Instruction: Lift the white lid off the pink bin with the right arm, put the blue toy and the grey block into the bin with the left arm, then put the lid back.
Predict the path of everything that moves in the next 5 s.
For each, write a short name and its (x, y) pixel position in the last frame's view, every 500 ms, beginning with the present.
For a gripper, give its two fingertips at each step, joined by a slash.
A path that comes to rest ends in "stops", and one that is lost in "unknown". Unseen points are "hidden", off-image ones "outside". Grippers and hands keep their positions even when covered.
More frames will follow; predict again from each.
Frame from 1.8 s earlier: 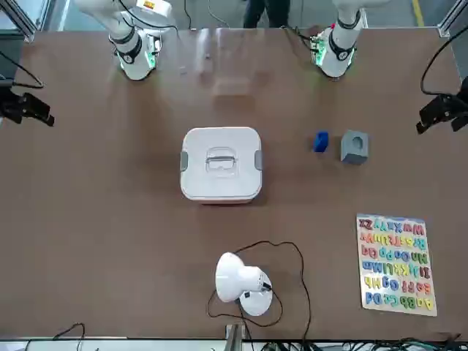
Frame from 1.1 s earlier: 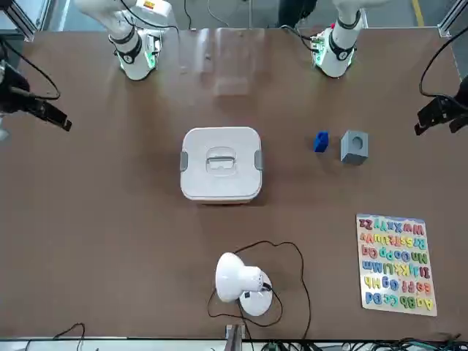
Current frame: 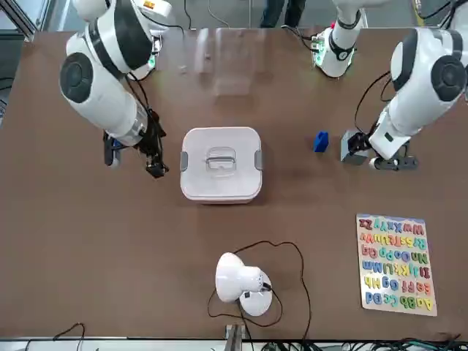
white lid: (221, 163) (221, 163) (221, 163) (221, 163) (221, 163) (221, 161) (215, 158) (193, 158) (156, 166) (132, 173) (132, 173)
blue toy: (321, 142) (321, 142) (321, 142) (321, 142) (321, 143) (323, 145) (332, 148) (319, 152) (271, 155) (244, 157) hidden
left gripper: (156, 177)/(167, 170) (185, 175)/(191, 167) (206, 174)/(208, 163) (212, 172)/(214, 159) (215, 169)/(216, 158) (215, 169)/(216, 159) (208, 166)/(210, 157) (184, 166)/(187, 156) (144, 175)/(149, 164) (118, 180)/(126, 168) (118, 180)/(126, 168)
right gripper: (352, 154)/(349, 144) (334, 148)/(331, 139) (322, 145)/(318, 134) (318, 145)/(314, 132) (319, 146)/(314, 133) (322, 148)/(318, 137) (332, 148)/(326, 138) (318, 150)/(311, 140) (269, 154)/(262, 144) (234, 156)/(227, 147) (233, 162)/(226, 151)

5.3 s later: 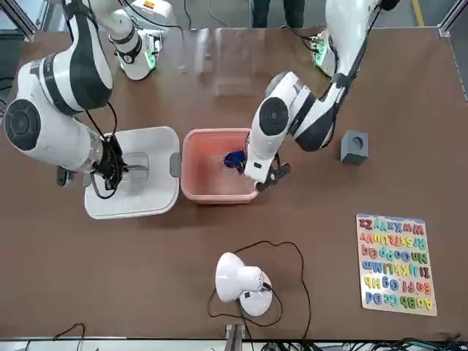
grey block: (355, 147) hidden hidden (355, 147) (354, 147) (354, 148) (354, 148) (343, 157) (326, 164) (286, 167) (246, 170)
right gripper: (238, 170)/(232, 156) (296, 171)/(292, 161) (335, 164)/(332, 154) (345, 156)/(341, 144) (346, 154)/(341, 143) (349, 154)/(343, 143) (351, 154)/(344, 143) (340, 158)/(333, 146) (322, 162)/(315, 149) (279, 166)/(270, 154) (235, 170)/(225, 159)

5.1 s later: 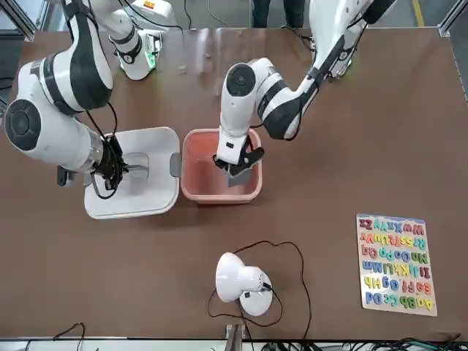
white lid: (132, 173) (132, 173) (150, 171) (168, 169) (188, 169) (205, 166) (215, 164) (218, 162) stops
grey block: (238, 170) (231, 178) (230, 179) (229, 179) (229, 179) hidden hidden hidden hidden hidden hidden
left gripper: (118, 180)/(126, 168) (118, 180)/(126, 168) (137, 180)/(143, 169) (156, 181)/(161, 169) (177, 181)/(181, 169) (196, 178)/(199, 167) (208, 175)/(210, 165) (212, 175)/(214, 164) stops
right gripper: (226, 170)/(216, 159) (219, 167)/(208, 154) (272, 175)/(264, 163) (326, 183)/(321, 173) (379, 170)/(377, 162) (406, 138)/(404, 129) (410, 128)/(409, 119) (408, 127)/(407, 118) stops

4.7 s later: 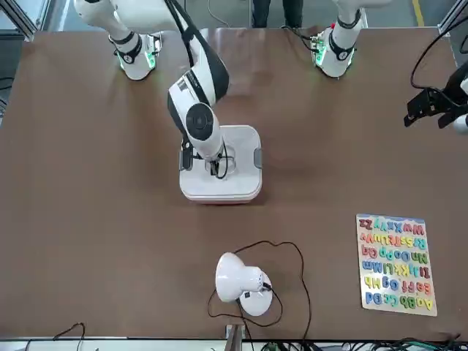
left gripper: (214, 174)/(216, 164) (213, 175)/(215, 165) (213, 176)/(215, 165) (213, 176)/(215, 165) (213, 177)/(215, 165) (213, 180)/(215, 165) (213, 182)/(215, 165) (209, 176)/(211, 164) (175, 162)/(178, 154) (113, 153)/(117, 145) (87, 141)/(90, 133)

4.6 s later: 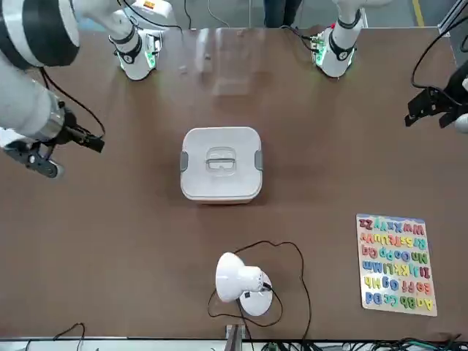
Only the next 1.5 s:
left gripper: (99, 151)/(103, 143) (84, 138)/(87, 130) (69, 125)/(70, 117) (53, 112)/(54, 105)

